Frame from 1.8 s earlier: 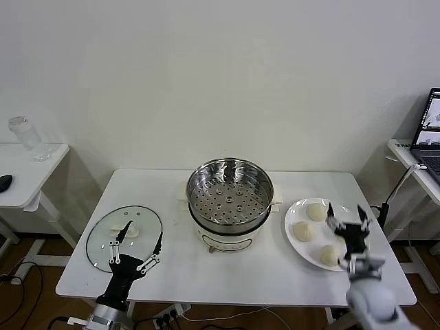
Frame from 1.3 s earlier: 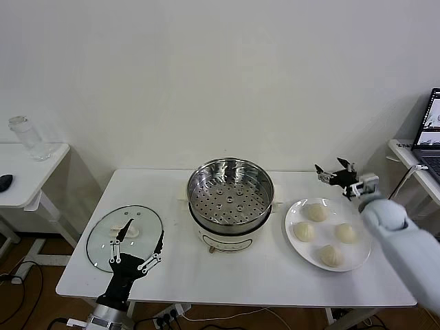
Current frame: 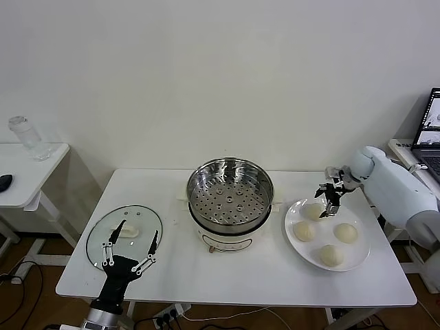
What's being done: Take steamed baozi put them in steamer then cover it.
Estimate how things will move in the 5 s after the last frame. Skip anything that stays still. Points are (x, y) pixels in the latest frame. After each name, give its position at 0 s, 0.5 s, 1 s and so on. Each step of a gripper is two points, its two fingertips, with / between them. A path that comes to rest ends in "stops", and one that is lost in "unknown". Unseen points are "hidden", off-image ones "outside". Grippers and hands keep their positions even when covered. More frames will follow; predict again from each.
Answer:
white baozi: (317, 212) (316, 210) (315, 207) (303, 197) (272, 176) (245, 163) (233, 177) (228, 182) stops
robot's left gripper: (123, 221)/(157, 231) (121, 221)/(155, 231) (118, 219)/(153, 229) (117, 216)/(152, 226) (116, 214)/(152, 224) (111, 212)/(148, 222) (109, 210)/(147, 220) (107, 210)/(146, 219) (106, 208)/(145, 218) (111, 208)/(148, 218) (112, 208)/(149, 217)
robot's right gripper: (319, 198)/(324, 218) (319, 202)/(324, 221) (317, 202)/(322, 218) (304, 171)/(314, 188) (261, 145)/(280, 157) (231, 166)/(252, 171) (224, 177)/(244, 181) (218, 180)/(240, 183) (226, 169)/(249, 179) (291, 162)/(305, 183) (313, 203)/(322, 225)

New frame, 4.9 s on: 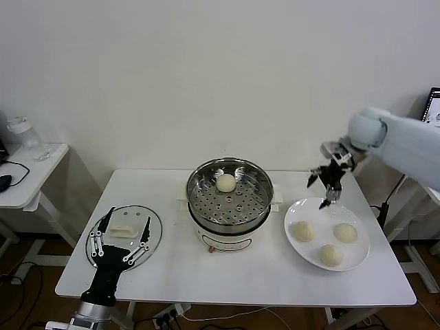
white baozi: (303, 231) (303, 231) (303, 231) (304, 231) (305, 214) (289, 175) (242, 175) (216, 190) (211, 199) stops
robot's left gripper: (112, 208)/(149, 218) (109, 207)/(147, 216) (107, 208)/(145, 217) (106, 208)/(144, 217) (106, 206)/(144, 215) (106, 204)/(145, 213) (106, 202)/(145, 211) stops
robot's right gripper: (313, 196)/(323, 218) (308, 215)/(315, 238) (303, 219)/(309, 241) (304, 223)/(309, 241) (306, 207)/(312, 224) (279, 164)/(287, 182) (234, 170)/(243, 187) (212, 183)/(221, 200) (207, 191)/(216, 209) (215, 180)/(227, 201) (291, 167)/(303, 189)

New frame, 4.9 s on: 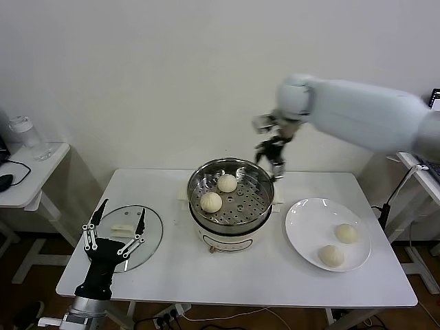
white baozi: (331, 256) (331, 256) (331, 256) (331, 256) (325, 250) (296, 220) (268, 190) (251, 197) (240, 211) stops
robot's right gripper: (275, 164)/(287, 186) (326, 200)/(339, 223) (329, 231)/(341, 255) (328, 244)/(341, 267) (329, 247)/(339, 265) (313, 201)/(325, 218) (259, 176)/(279, 188) (234, 198)/(256, 201) (232, 213)/(253, 210) (226, 215)/(252, 211) (237, 185)/(264, 188)

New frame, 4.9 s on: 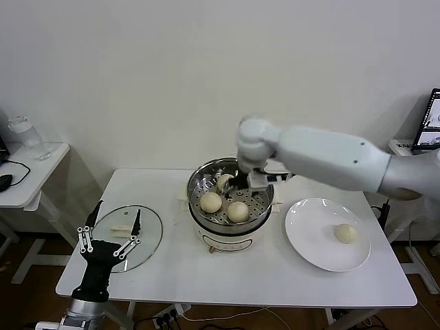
white baozi: (346, 233) (346, 233) (346, 233) (346, 233) (346, 233) (341, 221) (314, 191) (272, 170) (261, 180) (251, 190) (250, 194)
robot's right gripper: (231, 194)/(258, 193) (292, 164)/(310, 184) (338, 194)/(347, 216) (346, 217)/(353, 239) (345, 223)/(351, 243) (344, 217)/(350, 235) (310, 171)/(318, 189) (264, 162)/(274, 180) (249, 175)/(259, 192) (249, 182)/(258, 198) (249, 180)/(260, 199)

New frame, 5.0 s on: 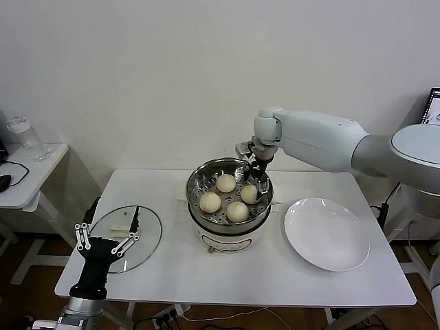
robot's left gripper: (96, 198)/(137, 207) (95, 195)/(136, 204) (92, 185)/(133, 195) (97, 184)/(132, 197) (112, 206)/(131, 221) (108, 224)/(118, 241) (105, 223)/(115, 239) (108, 217)/(118, 232) (113, 214)/(122, 229) (114, 213)/(122, 227) (118, 219)/(121, 224)
robot's right gripper: (249, 180)/(260, 199) (237, 167)/(247, 188) (235, 110)/(226, 137) (302, 108)/(274, 120) (345, 168)/(316, 167) (356, 202)/(326, 199) (357, 213)/(327, 209) (358, 217)/(328, 212) (361, 218)/(331, 213) stops

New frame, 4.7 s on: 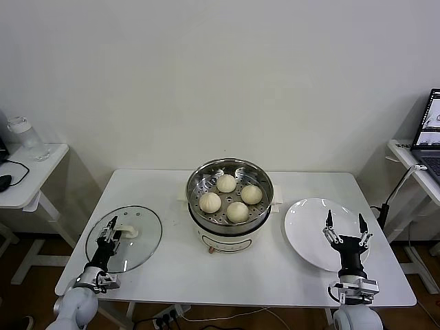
glass lid with white handle: (124, 239) (125, 239) (134, 219) (144, 199) (158, 184) (192, 184) (220, 185) (225, 187) (229, 188) stops
robot's left gripper: (116, 215)/(122, 226) (120, 220)/(121, 222) (113, 213)/(115, 215) (103, 180)/(105, 183) (144, 157)/(146, 160) (190, 153)/(192, 156) (212, 160)/(213, 163) (223, 160)/(224, 163) (226, 162)/(226, 165) (227, 165)/(227, 167) (227, 166)/(227, 169)

